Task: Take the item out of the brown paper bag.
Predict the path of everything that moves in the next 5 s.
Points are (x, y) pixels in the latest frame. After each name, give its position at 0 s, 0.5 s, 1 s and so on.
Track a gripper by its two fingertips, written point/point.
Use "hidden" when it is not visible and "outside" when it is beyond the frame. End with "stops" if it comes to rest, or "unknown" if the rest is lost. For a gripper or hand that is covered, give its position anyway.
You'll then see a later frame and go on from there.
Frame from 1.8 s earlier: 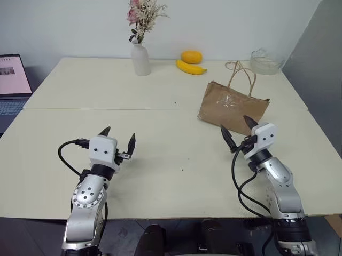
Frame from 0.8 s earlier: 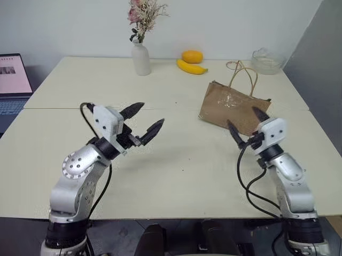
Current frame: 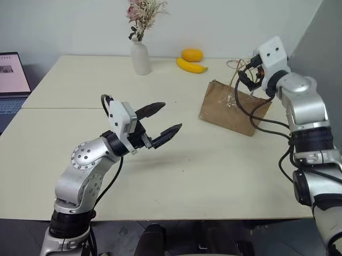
brown paper bag: (234, 107) (233, 108) (228, 98) (201, 101) (175, 105) (167, 111) (170, 112) (173, 112) stops
left gripper: (166, 103)/(182, 124) (165, 106)/(182, 126) (157, 121)/(174, 140) (141, 123)/(161, 140) (126, 125)/(148, 141) (125, 124)/(149, 140) (127, 121)/(150, 137) (128, 120)/(152, 136) (129, 119)/(152, 135) (127, 112)/(150, 126) (134, 114)/(144, 120)
right gripper: (238, 71)/(258, 63) (243, 64)/(248, 61) (230, 44)/(233, 41) (198, 48)/(201, 43) (166, 52)/(168, 46) (151, 56)/(153, 49) (153, 58)/(155, 52) (159, 64)/(163, 53) (163, 74)/(171, 49) (183, 96)/(191, 69) (194, 136)/(204, 116)

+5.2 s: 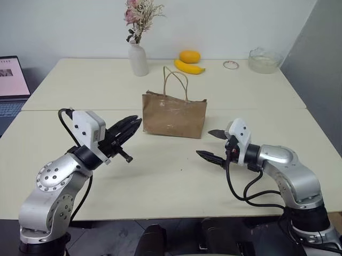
brown paper bag: (174, 113) (174, 113) (175, 113) (178, 113) (178, 114) (179, 120) (183, 141) (184, 148) (184, 148) (184, 148) (186, 141)
left gripper: (138, 116)/(142, 119) (138, 115)/(140, 117) (138, 114)/(140, 116) (134, 87)/(136, 89) (152, 89)/(154, 91) (160, 106)/(161, 109) (163, 130)/(164, 133) (165, 147)/(163, 166) (174, 170)/(167, 188) (186, 172)/(180, 185) (197, 152)/(196, 155)
right gripper: (196, 151)/(207, 132) (183, 149)/(197, 135) (184, 138)/(198, 125) (189, 139)/(206, 122) (199, 144)/(217, 126) (213, 156)/(229, 136) (217, 165)/(230, 142) (209, 178)/(218, 150) (213, 202)/(217, 171) (214, 204)/(219, 173) (210, 201)/(214, 170)

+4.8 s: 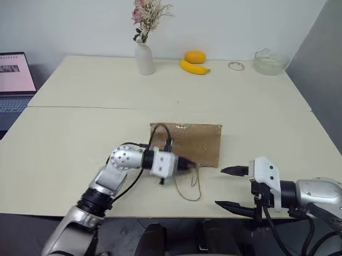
brown paper bag: (185, 146) (187, 132) (187, 133) (192, 134) (193, 129) (192, 126) (192, 125) (193, 134) (194, 139) stops
red ketchup bottle: hidden hidden hidden (191, 137) (190, 135) (189, 132) (188, 131) (189, 134) (190, 136) stops
left gripper: (196, 164)/(196, 166) (198, 128)/(196, 131) (195, 128)/(194, 131) (193, 109)/(193, 112) (183, 72)/(184, 75) (183, 63)/(183, 67) (190, 73)/(190, 76) (197, 80)/(197, 83) (201, 81)/(201, 84) stops
right gripper: (215, 202)/(220, 171) (199, 201)/(201, 167) (194, 183)/(195, 171) (194, 180)/(194, 178) (198, 186)/(198, 184) (199, 186)/(200, 177) (211, 186)/(212, 166) (206, 170)/(211, 147) (187, 153)/(193, 133) (182, 148)/(186, 130) (183, 147)/(185, 129)

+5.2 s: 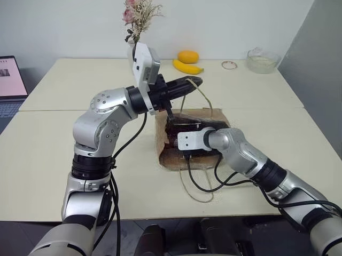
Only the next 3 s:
brown paper bag: (192, 139) (192, 133) (188, 136) (182, 138) (181, 136) (182, 134) (183, 131)
red ketchup bottle: (188, 137) (189, 133) (196, 112) (245, 64) (248, 122) (248, 126) (248, 128)
left gripper: (201, 79)/(202, 82) (192, 76)/(192, 79) (185, 74)/(186, 77) (185, 76)/(186, 79) (185, 75)/(186, 78) (175, 74)/(180, 80) (165, 74)/(175, 84)
right gripper: (182, 146)/(184, 130) (185, 145)/(187, 125) (193, 129)/(199, 100) (234, 83)/(248, 61) (242, 131)/(247, 115) (223, 140)/(234, 119) (209, 144)/(223, 119)

